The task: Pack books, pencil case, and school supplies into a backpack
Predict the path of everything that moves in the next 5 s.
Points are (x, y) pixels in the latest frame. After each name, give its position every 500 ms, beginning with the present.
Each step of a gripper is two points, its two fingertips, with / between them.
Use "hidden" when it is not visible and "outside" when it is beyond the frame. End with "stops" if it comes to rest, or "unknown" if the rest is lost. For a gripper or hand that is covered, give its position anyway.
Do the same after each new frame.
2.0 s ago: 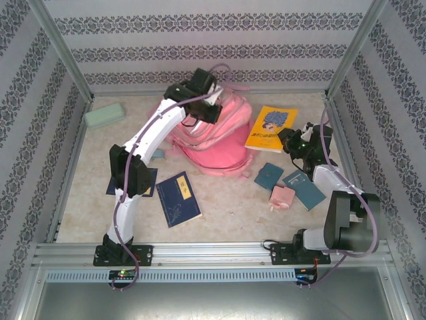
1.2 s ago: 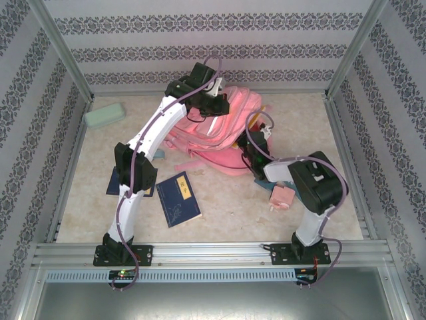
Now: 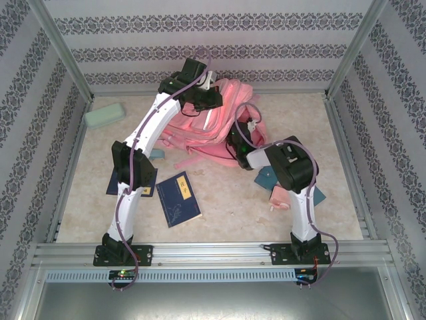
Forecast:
robot's left gripper: (224, 103)/(225, 103) (225, 104)/(225, 104) (225, 105)/(226, 105) (225, 105)/(225, 104) (224, 106)/(224, 106) (214, 120)/(225, 118) (175, 148)/(195, 143) (152, 188)/(169, 179) (160, 206)/(170, 198) (161, 206)/(168, 200) (167, 199)/(174, 193)
robot's right gripper: (225, 114)/(228, 123) (228, 120)/(231, 128) (228, 126)/(228, 126) (211, 120)/(213, 124) (234, 125)/(239, 132) (239, 136)/(247, 140) (203, 169)/(212, 167) (189, 190)/(197, 187) stops

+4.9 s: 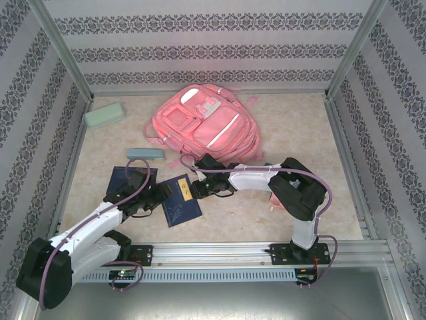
navy book with yellow label and drawing: (179, 200) (179, 200) (179, 200) (180, 197) (182, 192) (184, 188) (192, 172) (207, 149) (209, 143) (215, 141) (239, 142)
robot's left gripper: (166, 199)/(173, 193) (165, 201)/(172, 195) (164, 202)/(171, 197) (166, 202)/(173, 197) (173, 196)/(178, 192) (186, 184)/(187, 182) (190, 168)/(192, 167) (204, 144)/(205, 143) (207, 137)/(208, 136) (210, 136)/(211, 135) (208, 128)/(214, 126)
robot's right gripper: (192, 192)/(196, 190) (191, 192)/(195, 191) (190, 193)/(194, 191) (190, 193)/(194, 192) (195, 189)/(199, 188) (191, 189)/(195, 188) (205, 170)/(215, 171) (212, 141)/(219, 146) (213, 139)/(217, 147) (218, 134)/(218, 135) (244, 135)/(245, 136)

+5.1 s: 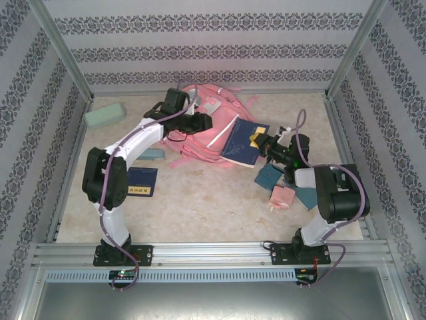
navy book with yellow label and drawing: (244, 142) (267, 143) (268, 150) (267, 153) (262, 153) (254, 151) hidden hidden hidden hidden hidden
robot's left gripper: (211, 127)/(216, 126) (233, 138)/(242, 141) (231, 136)/(240, 142) (232, 140)/(238, 144) (233, 131)/(234, 132) (227, 110)/(228, 110) (226, 102)/(227, 102) (226, 102)/(227, 102) (226, 102)/(227, 102) (224, 111)/(231, 110) (196, 114)/(214, 111)
robot's right gripper: (251, 136)/(251, 137) (274, 138)/(274, 139) (274, 144)/(275, 145) (274, 147)/(274, 148) (273, 148)/(273, 149) (252, 134)/(252, 135) (227, 112)/(227, 113) (212, 107)/(215, 113) (222, 110)/(229, 122) (235, 120)/(246, 134) (233, 133)/(249, 143)

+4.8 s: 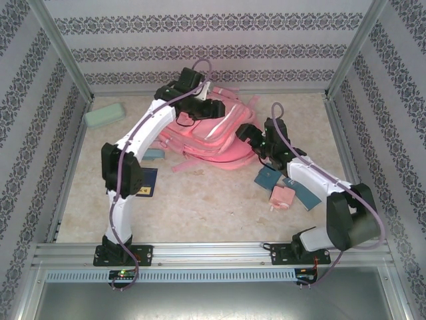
plain navy book with yellow label: (132, 181) (134, 181) (135, 180) (136, 180) (155, 184) (169, 187) (169, 187) (170, 188) (173, 191) stops
robot's left gripper: (213, 116)/(226, 114) (158, 133)/(179, 126) (134, 176)/(153, 163) (143, 184)/(159, 169) (175, 191)/(192, 177) (161, 203)/(173, 190) (155, 213)/(160, 206) (154, 211)/(159, 205) (151, 204)/(156, 199) (151, 194)/(158, 187) (158, 204)/(163, 198)
robot's right gripper: (239, 129)/(252, 141) (226, 137)/(244, 144) (214, 137)/(234, 143) (207, 140)/(228, 144) (214, 145)/(234, 147) (194, 157)/(204, 155) (170, 164)/(176, 162) (171, 173)/(178, 170) (178, 189)/(185, 186) (181, 186)/(188, 184) (176, 181)/(183, 178)

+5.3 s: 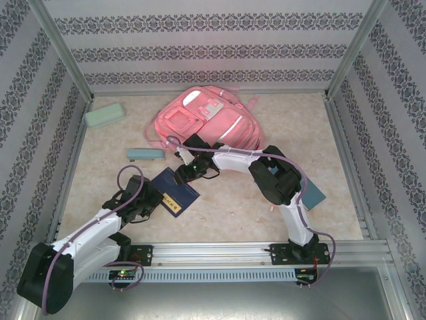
plain navy book with yellow label: (174, 192) (174, 193) (169, 193) (170, 195) (171, 194) (188, 182) (230, 156) (265, 149) (271, 153) (268, 151) (260, 139)
robot's left gripper: (161, 202)/(165, 197) (161, 203)/(163, 200) (160, 204)/(162, 201) (160, 204)/(162, 201) (160, 204)/(162, 201) (155, 192)/(163, 184) (174, 157)/(185, 153) (221, 139)/(231, 141) (233, 144)/(237, 146) (233, 136)/(234, 136) (229, 112)/(230, 112)
robot's right gripper: (176, 180)/(182, 177) (174, 181)/(181, 179) (171, 179)/(175, 178) (168, 187)/(173, 185) (177, 195)/(180, 194) (182, 178)/(183, 178) (226, 151)/(228, 151) (267, 152)/(268, 152) (273, 156)/(274, 157) (270, 156)/(271, 157) (263, 141)/(264, 142)

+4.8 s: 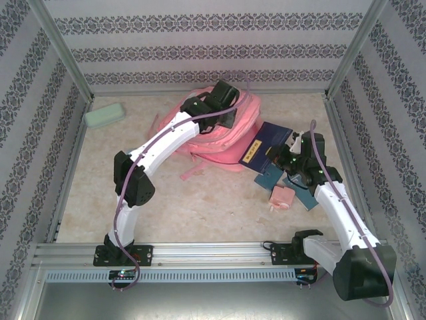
plain navy book with yellow label: (266, 147) (251, 126) hidden hidden hidden hidden hidden hidden hidden hidden hidden
teal notebook: (304, 189) (304, 189) (304, 189) (304, 189) (304, 189) (304, 189) (304, 189) (304, 189) (303, 188) (289, 185) (279, 182)
small teal wallet: (269, 176) (270, 177) (270, 177) (270, 177) (270, 177) (270, 177) (270, 177) (270, 177) (268, 177) (260, 174) (256, 173)
pink pencil sharpener: (282, 198) (282, 198) (282, 198) (282, 198) (282, 198) (282, 198) (282, 198) (282, 198) (282, 198) (278, 201) (274, 204)
robot's left gripper: (230, 116)/(230, 116) (229, 112)/(230, 112) (228, 110)/(229, 110) (227, 109)/(227, 109) (226, 108)/(226, 108) (226, 110)/(227, 109) (224, 111)/(225, 111) (225, 120)/(225, 120) (218, 127)/(229, 127) (216, 127)/(227, 126) (231, 137)/(240, 137)
robot's right gripper: (267, 151)/(268, 151) (251, 129)/(252, 130) (230, 113)/(231, 114) (219, 116)/(223, 123) (225, 120)/(227, 122) (223, 121)/(226, 125) (236, 127)/(243, 133) (290, 153)/(299, 161) (304, 177)/(312, 187) (283, 173)/(292, 180) (269, 174)/(279, 180)

